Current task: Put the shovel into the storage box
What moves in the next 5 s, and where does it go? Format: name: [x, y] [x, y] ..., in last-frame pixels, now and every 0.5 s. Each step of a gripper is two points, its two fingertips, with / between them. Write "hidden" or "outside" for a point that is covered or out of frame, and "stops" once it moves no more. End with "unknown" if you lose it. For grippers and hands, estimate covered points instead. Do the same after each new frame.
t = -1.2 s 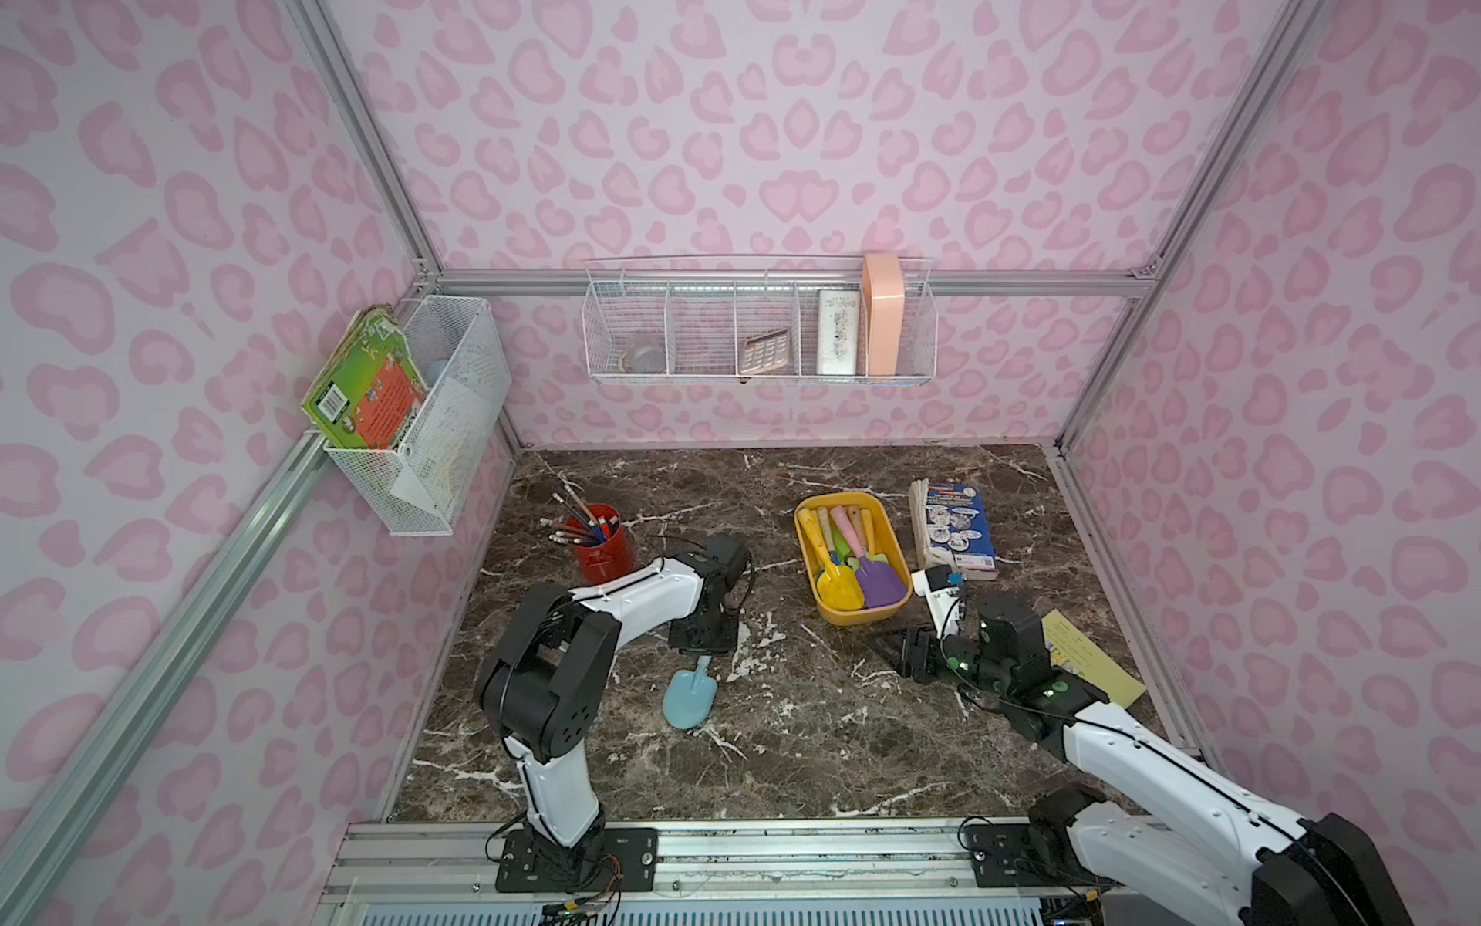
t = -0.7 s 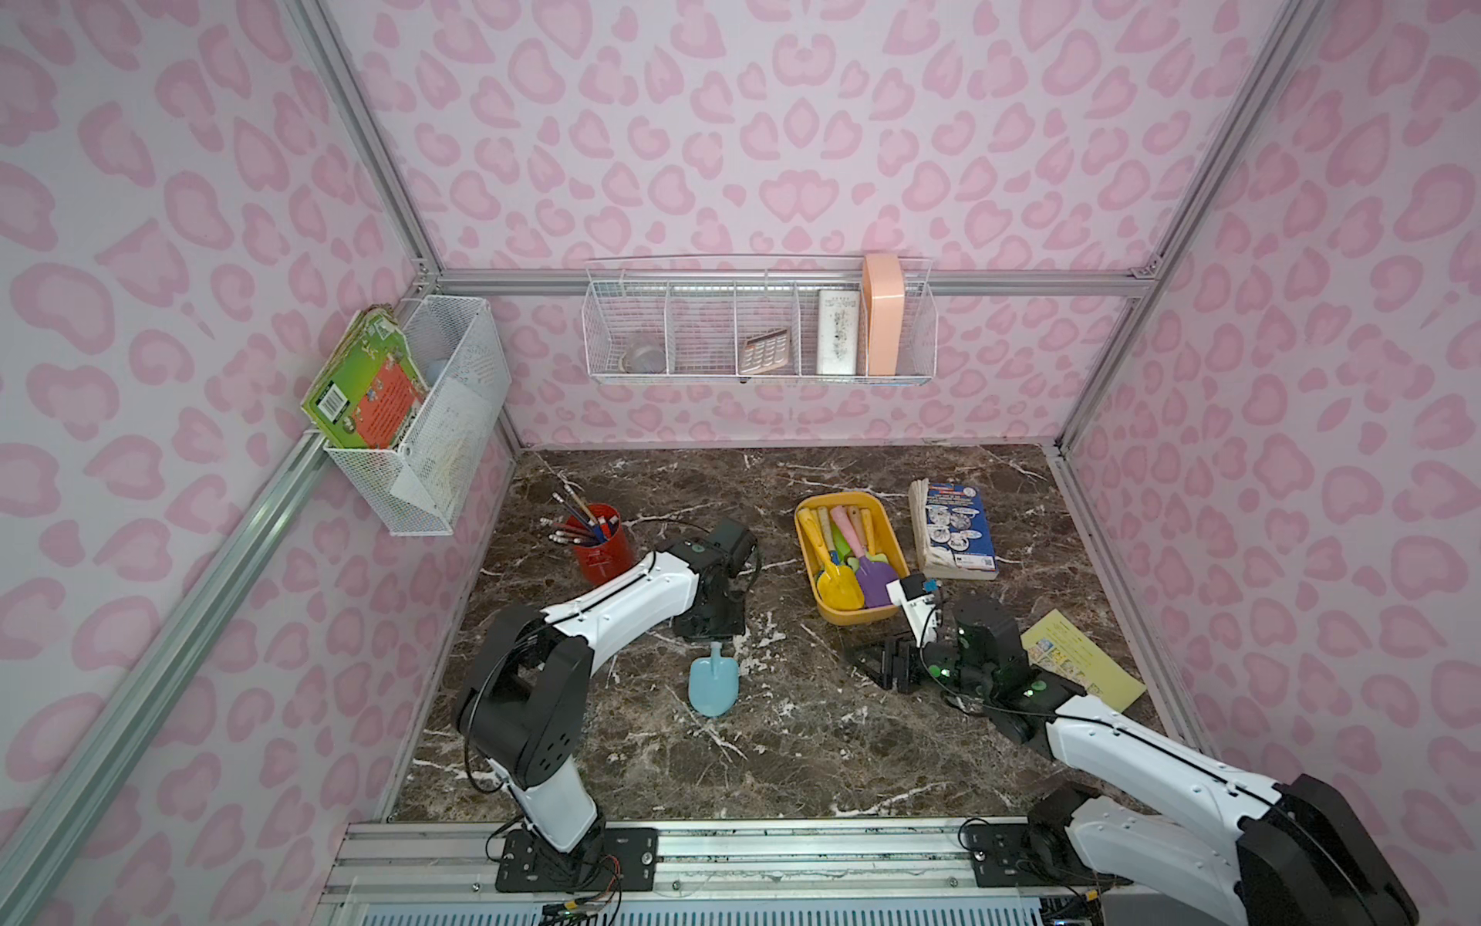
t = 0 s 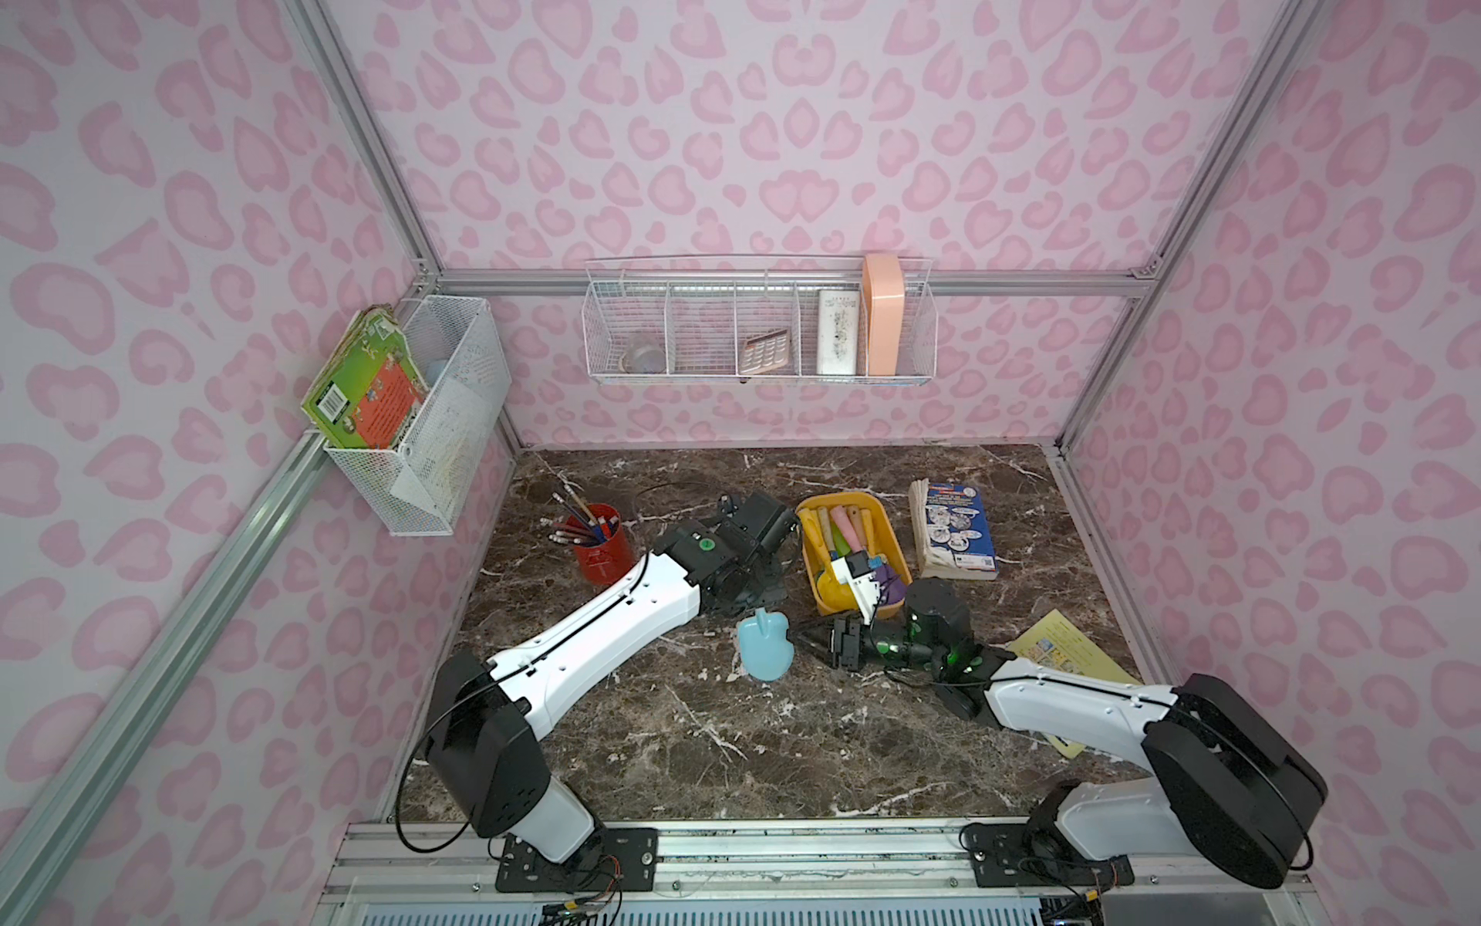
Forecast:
light blue toy shovel: [761, 632] [775, 625] [822, 589] [862, 559] stops
robot's left gripper: [752, 590]/[764, 587] [762, 586]/[774, 582] [764, 568]/[798, 560] [728, 613]/[763, 606] [723, 624]/[758, 617] [722, 627]/[756, 620] [725, 621]/[761, 614] [702, 607]/[761, 600] [675, 585]/[741, 595] [619, 549]/[686, 556] [560, 573]/[621, 571]
robot's right gripper: [787, 634]/[798, 629] [787, 626]/[788, 626] [825, 597]/[827, 597] [873, 569]/[875, 570] [887, 563]/[889, 563] [878, 571]/[888, 572] [880, 560]/[894, 560] [863, 568]/[900, 563] [869, 556]/[916, 547] [916, 513]/[973, 512] [1010, 552]/[1077, 567]

